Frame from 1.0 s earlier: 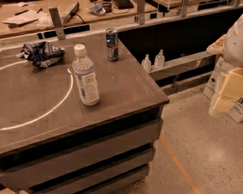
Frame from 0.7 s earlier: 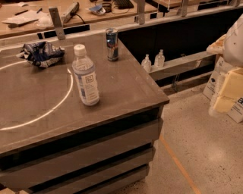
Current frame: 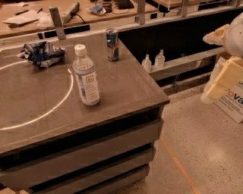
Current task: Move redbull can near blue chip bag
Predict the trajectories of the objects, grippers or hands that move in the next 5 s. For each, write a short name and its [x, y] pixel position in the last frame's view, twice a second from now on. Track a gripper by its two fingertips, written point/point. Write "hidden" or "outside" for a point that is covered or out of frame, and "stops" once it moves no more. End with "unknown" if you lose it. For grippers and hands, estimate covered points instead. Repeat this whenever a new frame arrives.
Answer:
robot gripper: [205, 100]/[204, 39] [180, 73]/[194, 27] [165, 61]/[188, 25] [153, 56]/[182, 25] [148, 56]/[175, 27] [142, 56]/[169, 28] [133, 57]/[157, 31] [125, 57]/[148, 32] [115, 56]/[137, 32] [107, 55]/[123, 34] [102, 48]/[109, 39]

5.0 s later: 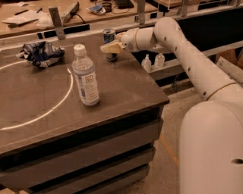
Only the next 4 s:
Red Bull can: [110, 45] [103, 40] [91, 36] [79, 40] [70, 43] [65, 46] [65, 50] [65, 52] [65, 52]
robot gripper: [102, 48]/[109, 39] [95, 42]/[102, 34] [84, 38]/[90, 30] [71, 42]/[77, 34] [62, 45]/[69, 37] [58, 48]/[64, 39] [57, 57]/[66, 39] [61, 63]/[73, 37] [70, 61]/[85, 36]

